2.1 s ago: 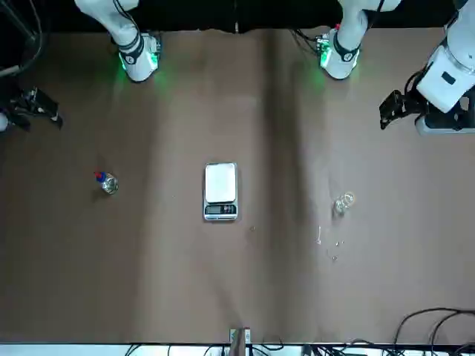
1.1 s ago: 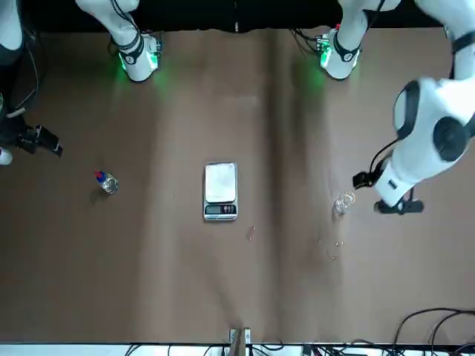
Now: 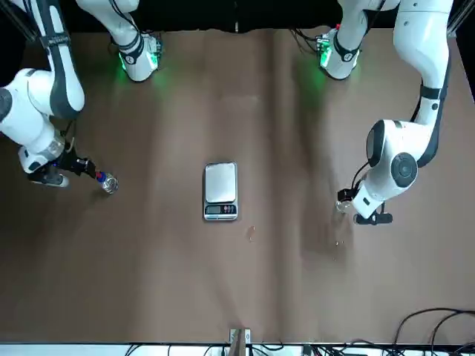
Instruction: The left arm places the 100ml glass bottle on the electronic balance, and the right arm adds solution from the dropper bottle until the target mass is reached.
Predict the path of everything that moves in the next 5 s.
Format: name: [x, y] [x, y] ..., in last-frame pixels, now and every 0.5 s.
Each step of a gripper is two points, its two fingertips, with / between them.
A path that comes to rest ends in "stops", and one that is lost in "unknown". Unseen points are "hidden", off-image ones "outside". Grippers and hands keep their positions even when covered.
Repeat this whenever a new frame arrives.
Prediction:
clear glass bottle: [344, 203] [344, 203] [344, 203] [344, 203] [344, 203] [324, 198] [310, 194] hidden [228, 171] [223, 171] [222, 171]
right gripper: [338, 194]/[344, 205] [336, 197]/[344, 207] [337, 197]/[344, 207] [338, 198]/[345, 206] [338, 198]/[345, 206] [318, 191]/[325, 200] [292, 183]/[299, 192] [249, 173]/[258, 178] [222, 164]/[233, 167] [218, 164]/[229, 167] [217, 164]/[228, 167]

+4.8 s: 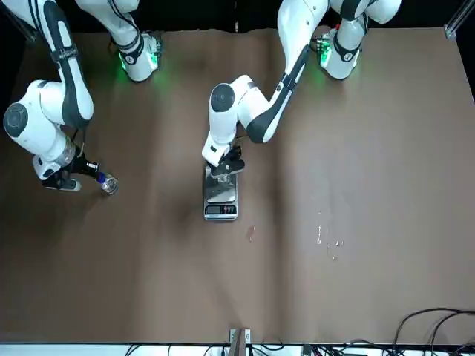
dropper with red bulb: [102, 179] [102, 179] [101, 179] [97, 178] [94, 177] [90, 175] [86, 173] [83, 172] [81, 172] [87, 174] [94, 176]
left gripper: [100, 174]/[98, 178] [100, 174]/[97, 178] [97, 175]/[95, 179] [93, 174]/[91, 178] [90, 172]/[88, 177] [86, 171]/[84, 176] [82, 169]/[80, 173] [77, 167]/[75, 171] [76, 167]/[74, 171] [81, 169]/[79, 173] [89, 170]/[86, 174]
right gripper: [217, 164]/[228, 167] [216, 163]/[229, 167] [214, 166]/[229, 170] [222, 172]/[230, 181] [280, 175]/[286, 184] [358, 160]/[361, 168] [396, 146]/[397, 154] stops

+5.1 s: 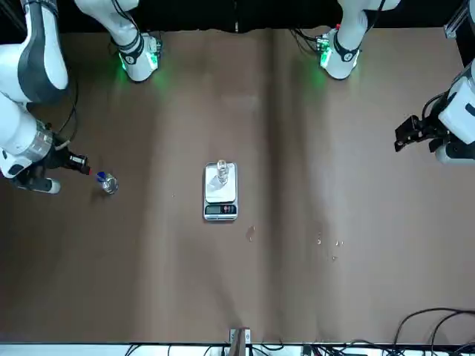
dropper with red bulb: [96, 177] [114, 172] [131, 168] [143, 164] [153, 161] [165, 159] [179, 158] [194, 159] [210, 161] [215, 162] [218, 162]
left gripper: [91, 170]/[88, 174] [109, 166]/[106, 171] [127, 163]/[124, 167] [140, 159]/[137, 163] [151, 155]/[148, 159] [163, 152]/[160, 156] [177, 151]/[174, 156] [194, 153]/[191, 157] [210, 156]/[206, 159] [215, 156]/[212, 160] [218, 156]/[215, 159]

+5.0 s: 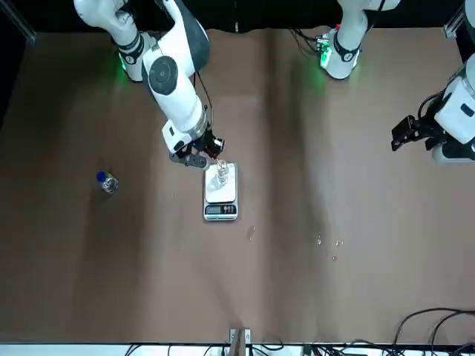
dropper with red bulb: [218, 162] [219, 161] [219, 161] [219, 162] [219, 162] [218, 162] [217, 162] [214, 163] [204, 163] [157, 168] [110, 173]
left gripper: [218, 156]/[215, 159] [219, 155]/[215, 158] [219, 155]/[215, 158] [218, 156]/[215, 158] [217, 156]/[215, 158] [217, 156]/[214, 158] [217, 156]/[214, 159] [213, 157]/[210, 160] [203, 158]/[200, 162] [154, 163]/[152, 167] [106, 168]/[103, 173]
right gripper: [392, 143]/[393, 151] [391, 143]/[393, 151] [391, 143]/[393, 151] [391, 143]/[393, 151] [391, 143]/[393, 151] [391, 143]/[393, 151] [391, 143]/[393, 151] [391, 143]/[393, 151] [391, 144]/[393, 152] [341, 152]/[342, 161] [292, 161]/[292, 171]

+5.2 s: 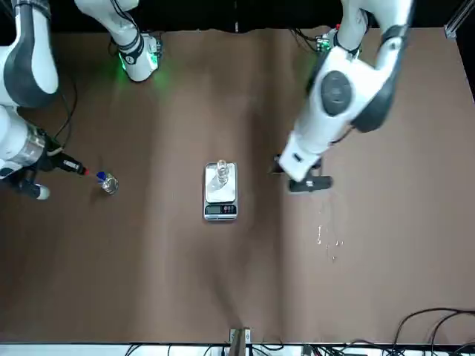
right gripper: [272, 164]/[272, 174] [286, 171]/[289, 181] [308, 165]/[312, 175] [341, 140]/[344, 149] [358, 129]/[360, 137] [361, 131]/[362, 139] [367, 133]/[369, 141] [375, 136]/[376, 144] [375, 136]/[376, 144] [375, 137]/[377, 145] [378, 141]/[380, 149]

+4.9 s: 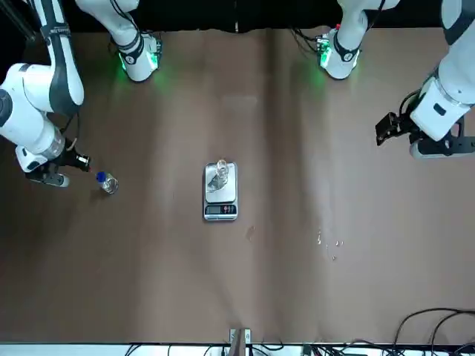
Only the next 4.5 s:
dropper with red bulb: [94, 174] [94, 175] [95, 176] [98, 177] stops
left gripper: [90, 168]/[88, 172] [90, 169]/[88, 173] [92, 170]/[89, 174] [94, 171]/[92, 176] [97, 171]/[93, 178] [92, 172]/[89, 179] [88, 173]/[85, 180] [82, 166]/[79, 173] [75, 142]/[72, 150] [67, 119]/[64, 126]
right gripper: [376, 138]/[379, 146] [383, 148]/[385, 157] [381, 149]/[384, 157] [381, 151]/[383, 159] [379, 154]/[382, 163] [380, 155]/[382, 163] stops

